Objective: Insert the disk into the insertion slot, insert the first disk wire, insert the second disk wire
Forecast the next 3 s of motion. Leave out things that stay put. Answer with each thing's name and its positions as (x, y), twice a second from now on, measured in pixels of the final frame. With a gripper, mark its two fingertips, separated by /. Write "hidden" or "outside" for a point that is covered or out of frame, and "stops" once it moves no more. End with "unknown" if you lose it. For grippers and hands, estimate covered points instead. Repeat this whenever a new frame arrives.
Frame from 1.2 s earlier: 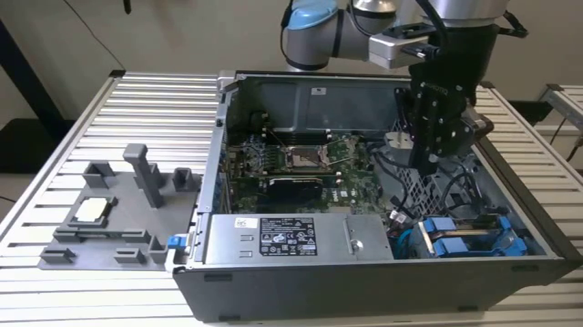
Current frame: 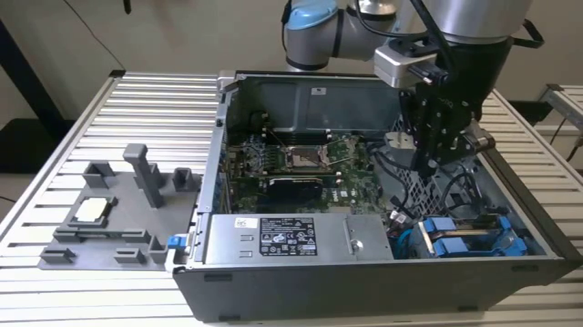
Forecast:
black disk cable: (386, 169) (386, 169) (385, 169) (383, 168) (388, 171) (394, 174) (401, 176)
gripper: (420, 168)/(426, 174) (421, 169)/(426, 174) (422, 171)/(426, 174) (417, 170)/(421, 173) (421, 176)/(424, 178) (429, 187)/(432, 190) (440, 192)/(443, 195)

